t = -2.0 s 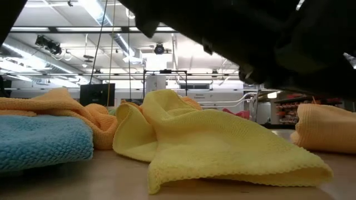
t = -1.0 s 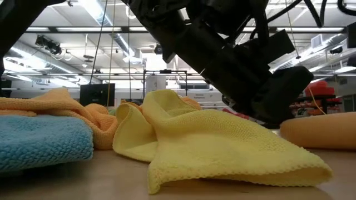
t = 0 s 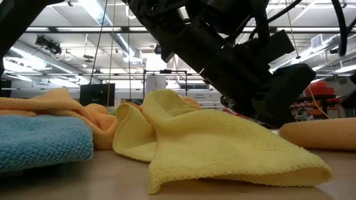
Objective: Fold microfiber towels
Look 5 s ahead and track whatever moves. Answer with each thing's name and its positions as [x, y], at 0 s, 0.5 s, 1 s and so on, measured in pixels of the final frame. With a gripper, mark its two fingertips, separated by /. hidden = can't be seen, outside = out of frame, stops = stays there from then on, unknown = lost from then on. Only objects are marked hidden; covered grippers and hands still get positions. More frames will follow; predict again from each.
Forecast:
folded orange towel: [328, 134] [328, 137] [331, 137] [333, 137] [336, 135] [338, 137] [341, 137] stops
robot's left gripper: [294, 129]/[298, 130] [293, 131]/[296, 132] [292, 131]/[296, 132] [292, 131]/[296, 132] [291, 131]/[295, 133] [292, 131]/[296, 133] [292, 131]/[296, 133] [300, 127]/[303, 128] [329, 85]/[340, 90] [330, 113]/[343, 141] [340, 125]/[349, 150]
robot's right gripper: outside/[343, 106] outside [338, 104]/[324, 105] outside/[349, 149] [318, 111]/[308, 110] [322, 150]/[312, 146] [320, 104]/[309, 105] outside outside outside outside/[355, 84]

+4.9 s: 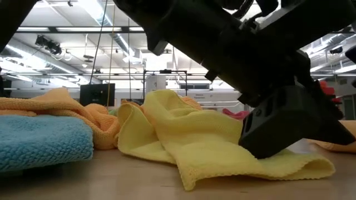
folded orange towel: [343, 136] [343, 136] [344, 136] [342, 128] [341, 117] [342, 91] [345, 61] [347, 33] [343, 24] [339, 15] [333, 9]
robot's left gripper: [340, 123]/[351, 147] [330, 135]/[338, 156] [326, 139]/[332, 151] [335, 131]/[337, 133] [344, 99]/[348, 100] [340, 95]/[345, 95] [340, 75]/outside [354, 11]/outside outside outside outside
robot's right gripper: outside outside/[354, 75] outside outside outside/[354, 87] outside outside outside outside outside outside

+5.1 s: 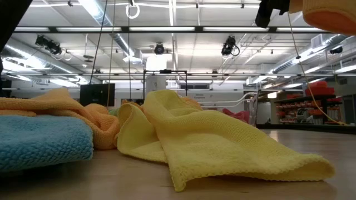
folded orange towel: [332, 8] [328, 10] [276, 66] [224, 68] [203, 70] [198, 92] [202, 88] [207, 75] [212, 52] [233, 29] [247, 13]
robot's left gripper: outside outside [271, 68]/[272, 67] [216, 60]/[217, 60] [200, 64]/[201, 64] [199, 82]/[199, 83] [203, 93]/[203, 95] [205, 73]/[205, 73] [213, 46]/[212, 46] [229, 23]/[229, 21] [243, 1]/outside
robot's right gripper: outside outside outside/[351, 33] [337, 16]/[326, 19] [310, 42]/[307, 39] [303, 50]/[302, 46] [303, 51]/[302, 47] [298, 49]/[298, 46] [280, 40]/[281, 40] [274, 8]/[267, 15] outside/[257, 8]

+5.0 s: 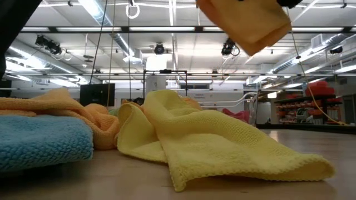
folded orange towel: [247, 13] [266, 8] [285, 4] hidden hidden hidden [253, 1] [263, 2] [270, 3] hidden hidden
robot's left gripper: [243, 1]/outside outside outside outside outside outside outside outside outside outside outside
robot's right gripper: outside/[257, 8] outside/[256, 15] outside/[274, 4] outside outside outside outside outside outside outside outside

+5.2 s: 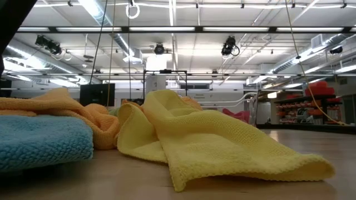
folded orange towel: hidden hidden [249, 2] [231, 33] [253, 40] [261, 29] [258, 31] [255, 32] [264, 21] [260, 17] [261, 17]
robot's left gripper: outside outside [249, 17]/[250, 15] [220, 51]/[221, 51] [248, 59]/[249, 58] [254, 51]/[255, 50] [244, 53]/[245, 53] [244, 54]/[245, 53] [256, 40]/[258, 39] [255, 37]/[257, 35] [259, 35]/[261, 32]
robot's right gripper: outside outside outside [318, 21]/[304, 24] outside outside [296, 30]/[272, 38] outside [274, 7]/[255, 13] [271, 12]/[262, 15] [277, 5]/[268, 9]

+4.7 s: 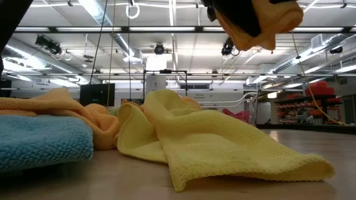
folded orange towel: [259, 17] [263, 18] [266, 15] [266, 10] [266, 5] [265, 1] [274, 28] [265, 81] [272, 96] [280, 111] [262, 117]
yellow towel: [211, 143] [211, 143] [211, 143] [211, 143] [211, 143] [211, 143] [211, 143] [211, 143] [208, 143] [204, 142] [203, 142]
robot's left gripper: [257, 35]/[259, 33] [259, 34]/[261, 32] [262, 29]/[264, 26] outside outside outside [265, 55]/[269, 49] [257, 105]/[262, 99] [253, 133]/[261, 123] [236, 87]/[243, 63] [248, 76]/[254, 56]
robot's right gripper: [267, 4]/[263, 5] outside/[267, 8] [287, 4]/[260, 24] [313, 11]/[280, 32] outside/[268, 7] outside [349, 27]/[305, 50] [331, 45]/[297, 62] [314, 70]/[284, 79] [308, 73]/[281, 82] [298, 101]/[265, 96]

